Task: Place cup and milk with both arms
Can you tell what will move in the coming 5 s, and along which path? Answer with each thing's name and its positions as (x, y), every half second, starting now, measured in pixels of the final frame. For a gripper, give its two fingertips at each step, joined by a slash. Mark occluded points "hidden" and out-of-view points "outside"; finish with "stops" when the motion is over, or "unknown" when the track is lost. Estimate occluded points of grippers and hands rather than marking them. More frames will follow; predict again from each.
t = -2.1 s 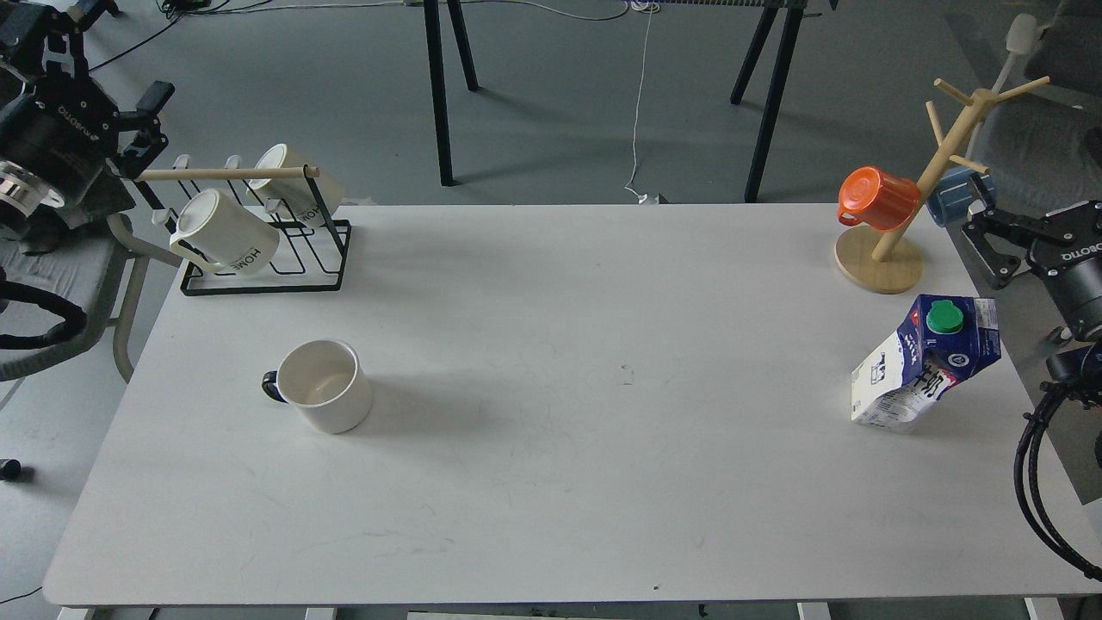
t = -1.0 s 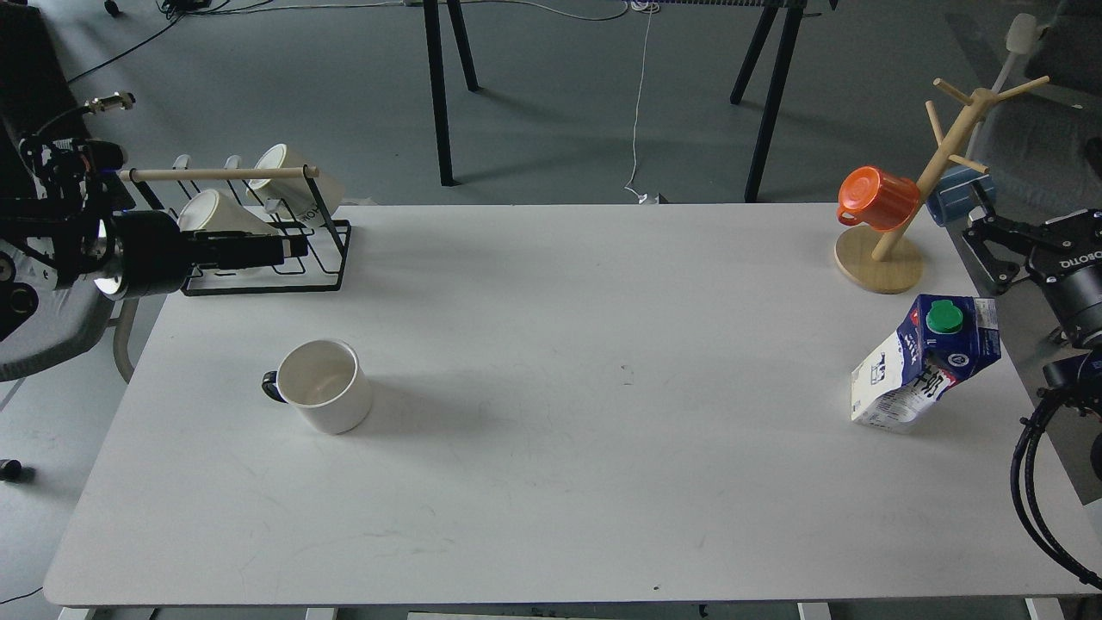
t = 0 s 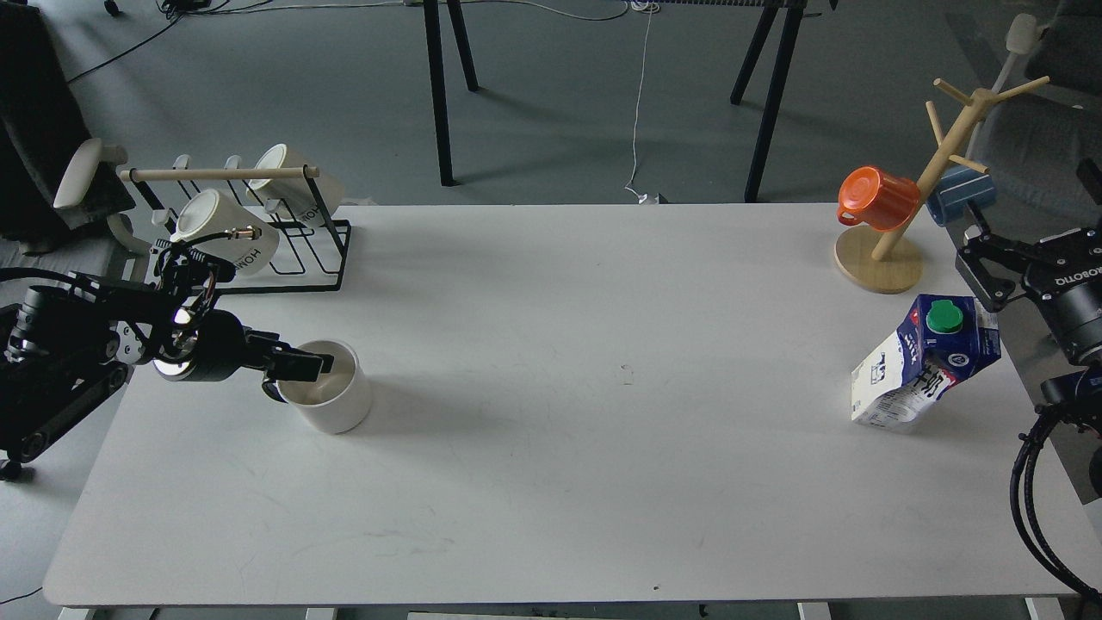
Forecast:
white mug with black handle: (322, 386) (334, 380) (349, 372) (510, 297) (608, 364) (610, 392) (604, 398) (609, 404) (617, 407) stops
robot's left gripper: (324, 368)/(279, 351) (317, 363)/(317, 363) (332, 338)/(332, 338) (495, 264)/(495, 264) (592, 336)/(592, 336) (594, 361)/(593, 360) (593, 371)/(581, 363) (594, 344)/(559, 331) (334, 15)/(351, 74) (161, 57)/(207, 117) (176, 75)/(219, 135)
robot's right gripper: (1075, 167)/(970, 204) (1075, 175)/(970, 212) (1073, 181)/(969, 217) (1080, 178)/(975, 213) (1089, 177)/(983, 213) (1089, 178)/(983, 213) (1093, 183)/(987, 217) outside/(997, 205) outside outside/(1043, 481) (966, 461)/(889, 463)

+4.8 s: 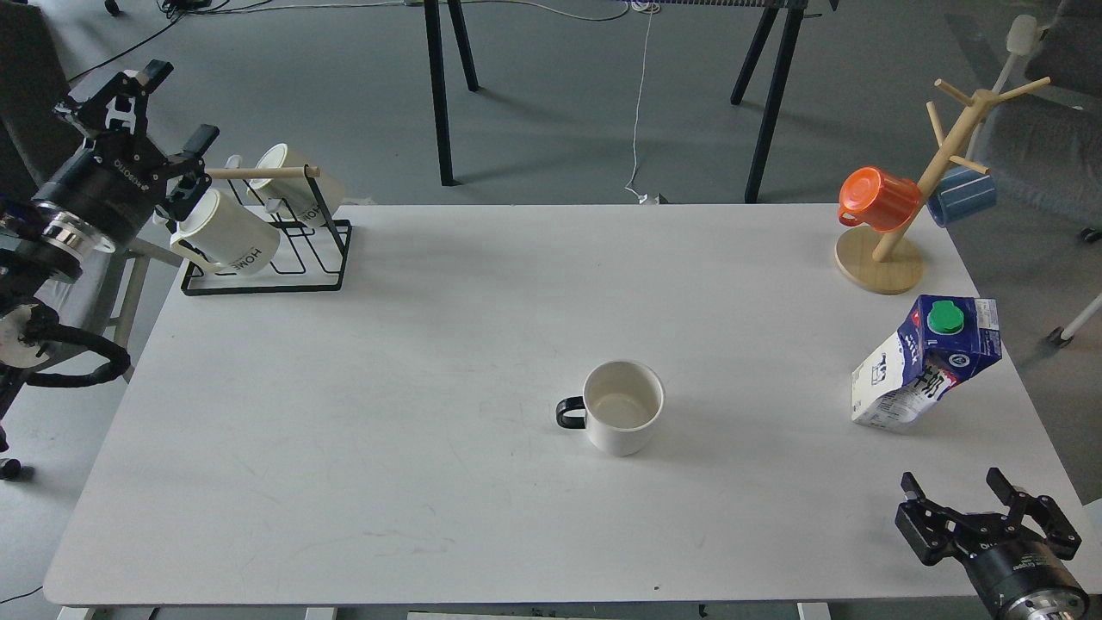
blue and white milk carton: (925, 360) (925, 360) (925, 360) (899, 350) (858, 336) (782, 345) (744, 364) (729, 369) stops
robot's left gripper: (173, 73)/(217, 133) (188, 98)/(229, 156) (190, 116)/(230, 173) (190, 124)/(230, 181) (196, 140)/(234, 196) (198, 142)/(235, 198) (196, 147)/(233, 203) (191, 150)/(228, 206) (191, 150)/(228, 206) (191, 157)/(228, 213) (190, 164)/(226, 219)
robot's right gripper: (985, 475)/(906, 479) (958, 409)/(882, 410) (938, 386)/(863, 385) (908, 355)/(876, 355) (869, 342)/(847, 343) (786, 350)/(765, 353) (749, 365)/(728, 370) (732, 371)/(708, 378) (756, 378)/(688, 400) (759, 389)/(690, 413) (813, 453)/(740, 481)

